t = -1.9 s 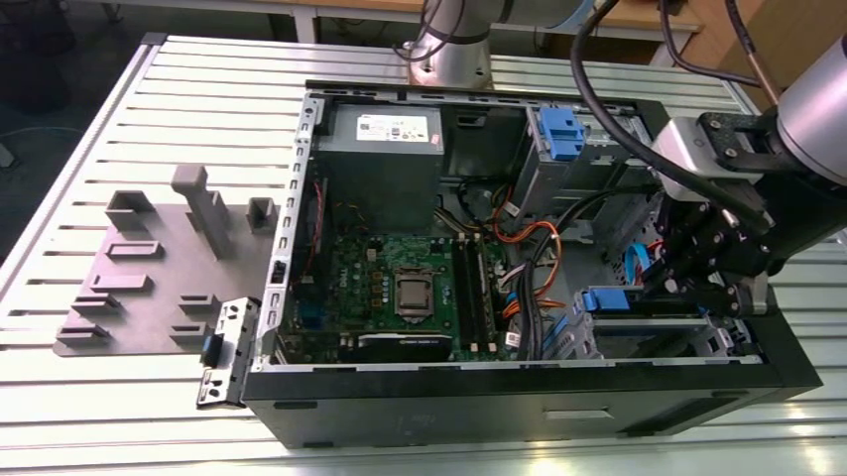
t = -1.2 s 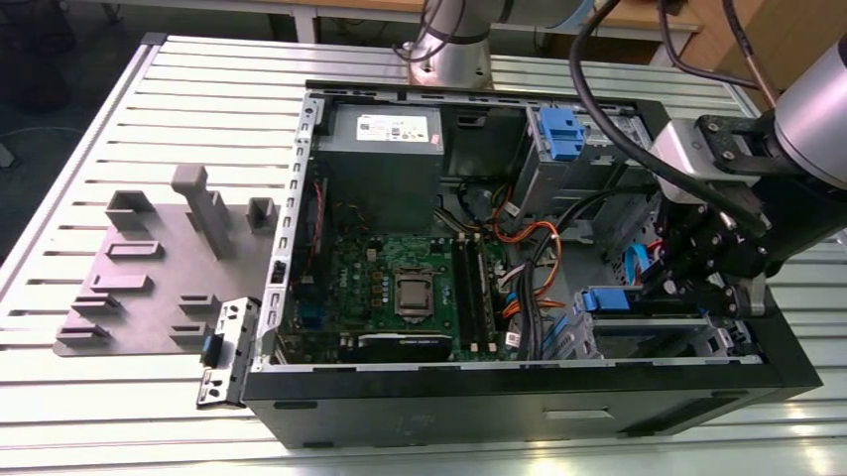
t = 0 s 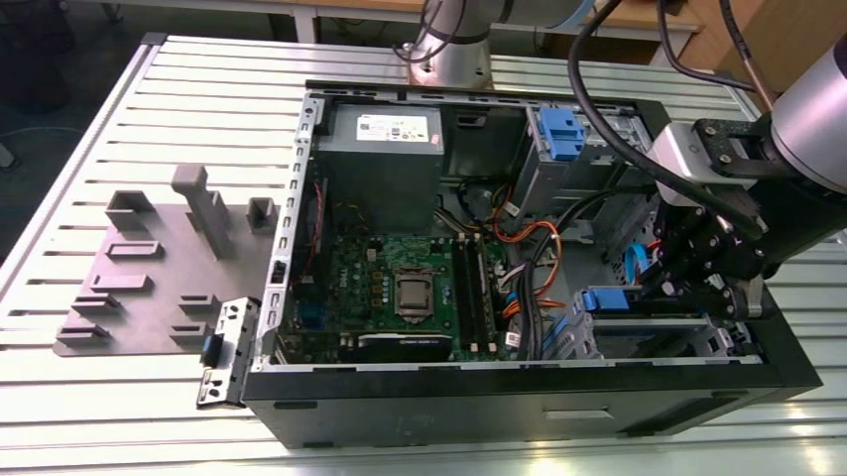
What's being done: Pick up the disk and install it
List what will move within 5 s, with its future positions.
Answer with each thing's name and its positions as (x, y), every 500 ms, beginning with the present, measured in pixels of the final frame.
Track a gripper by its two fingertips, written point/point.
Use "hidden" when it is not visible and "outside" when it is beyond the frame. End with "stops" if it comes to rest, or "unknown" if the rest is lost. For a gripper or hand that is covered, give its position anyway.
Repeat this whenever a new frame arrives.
gripper: (654, 283)/(656, 289) (654, 283)/(655, 289) (651, 276)/(658, 296) (650, 273)/(659, 299) (652, 271)/(661, 297) (656, 266)/(666, 293) (661, 261)/(671, 288) (667, 255)/(678, 281) (670, 251)/(680, 279) stops

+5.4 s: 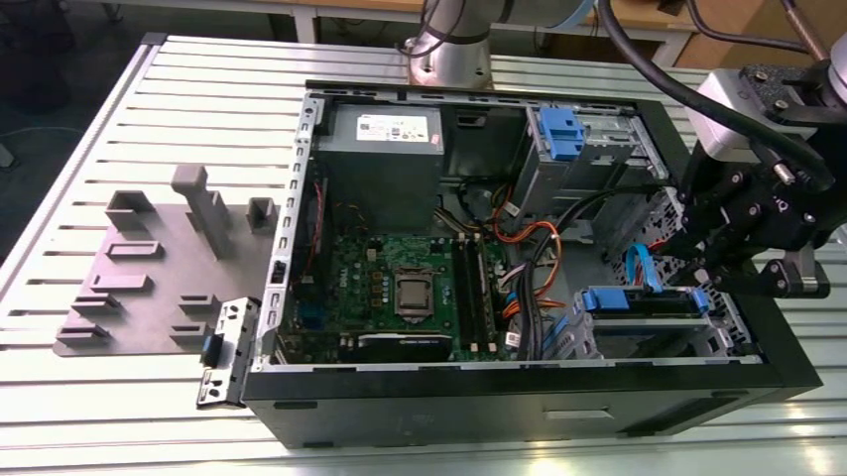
gripper: (674, 251)/(685, 278) (674, 251)/(685, 278) (674, 250)/(684, 277) (671, 247)/(681, 273) (667, 243)/(677, 269) (663, 239)/(673, 265) (661, 236)/(671, 261) (662, 235)/(671, 259) (663, 233)/(672, 258) (667, 232)/(676, 257) (672, 232)/(681, 256)

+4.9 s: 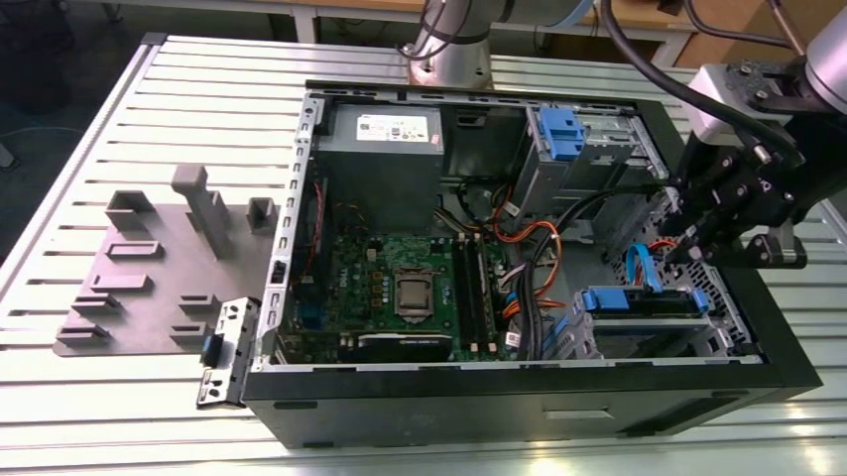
gripper: (671, 232)/(680, 256) (676, 232)/(685, 256) (682, 233)/(692, 257) (688, 234)/(697, 258) (688, 235)/(698, 259) (687, 236)/(697, 260) (686, 238)/(695, 262) (684, 240)/(694, 263) (684, 240)/(693, 263) (686, 244)/(691, 258) (687, 248)/(690, 254)

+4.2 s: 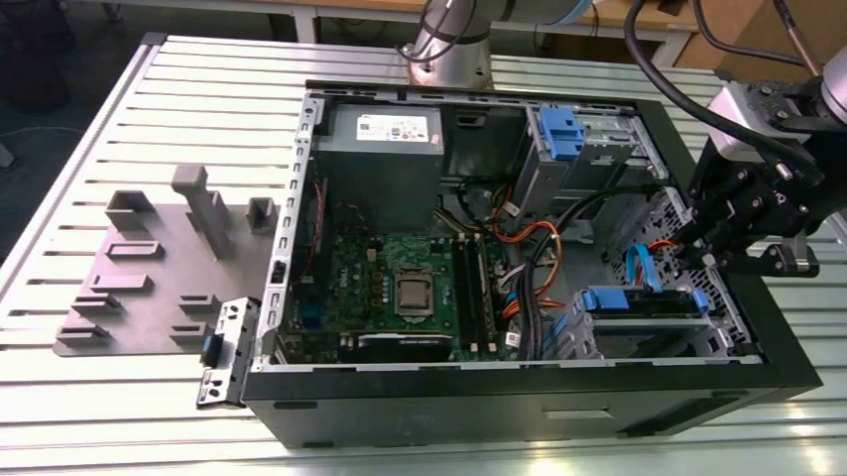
gripper: (684, 240)/(693, 263) (687, 247)/(690, 256) (687, 248)/(690, 254) (687, 248)/(690, 254) (684, 248)/(686, 254) (679, 248)/(681, 254) (678, 249)/(680, 256) (680, 253)/(682, 260) (681, 255)/(683, 261) stops

